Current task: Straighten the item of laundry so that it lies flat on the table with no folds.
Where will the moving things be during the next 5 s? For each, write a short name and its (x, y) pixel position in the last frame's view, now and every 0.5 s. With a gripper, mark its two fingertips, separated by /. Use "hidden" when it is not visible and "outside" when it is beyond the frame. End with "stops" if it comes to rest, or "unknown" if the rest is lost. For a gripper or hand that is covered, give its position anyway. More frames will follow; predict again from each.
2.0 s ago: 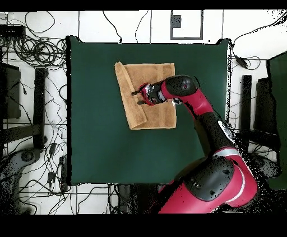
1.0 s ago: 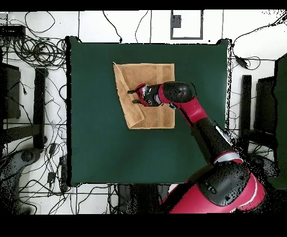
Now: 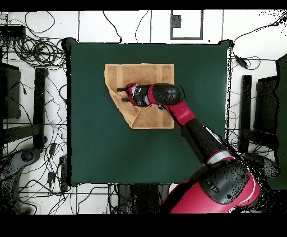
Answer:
gripper: (119, 91)/(122, 98) (110, 98)/(113, 105) (104, 107)/(108, 114) (109, 105)/(115, 112) (125, 96)/(130, 102) (137, 94)/(142, 101) (146, 97)/(151, 104) (146, 99)/(151, 105) (139, 104)/(143, 111) (137, 104)/(141, 111) (137, 104)/(141, 111)

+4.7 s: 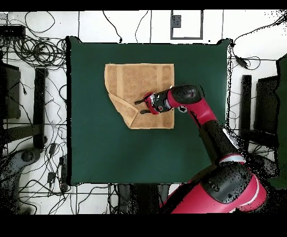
gripper: (137, 104)/(141, 111) (136, 104)/(140, 110) (135, 103)/(139, 110) (134, 102)/(138, 109) (132, 101)/(136, 107) (131, 100)/(136, 107) (131, 100)/(135, 106) (128, 100)/(132, 106) (121, 101)/(125, 108) (118, 104)/(122, 110) (111, 110)/(115, 117)

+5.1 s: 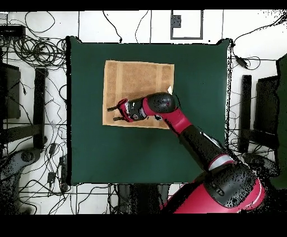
tan towel: (138, 94) (138, 94) (140, 91) (143, 87) stops
gripper: (110, 111)/(114, 118) (113, 112)/(118, 118) (127, 104)/(135, 107) (156, 82)/(164, 85) (172, 69)/(180, 73) (169, 69)/(176, 74) (169, 81)/(175, 87) (169, 86)/(175, 93) (162, 91)/(167, 97) (159, 94)/(164, 101) (154, 95)/(159, 102)

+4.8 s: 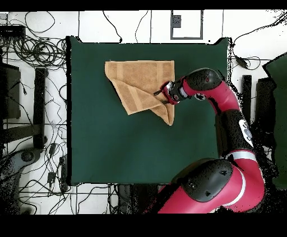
gripper: (156, 95)/(161, 102) (151, 96)/(156, 103) (149, 97)/(153, 104) (148, 97)/(152, 104) (148, 93)/(152, 100) (146, 94)/(150, 101) (143, 94)/(147, 102) (139, 96)/(144, 104) (142, 94)/(146, 101) (145, 95)/(149, 102) (149, 96)/(153, 103)

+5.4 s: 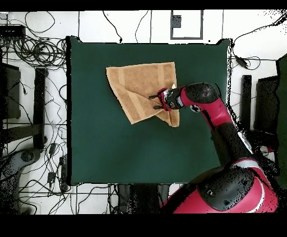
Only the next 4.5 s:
tan towel: (145, 92) (144, 93) (144, 94) (143, 94) (143, 95) (143, 95) (142, 98) (142, 101) stops
gripper: (151, 99)/(155, 106) (150, 103)/(153, 111) (147, 108)/(150, 115) (146, 108)/(149, 115) (144, 109)/(147, 117) (143, 110)/(146, 117) (137, 117)/(140, 124) (125, 130)/(127, 137) (116, 140)/(119, 147) (115, 143)/(118, 150)

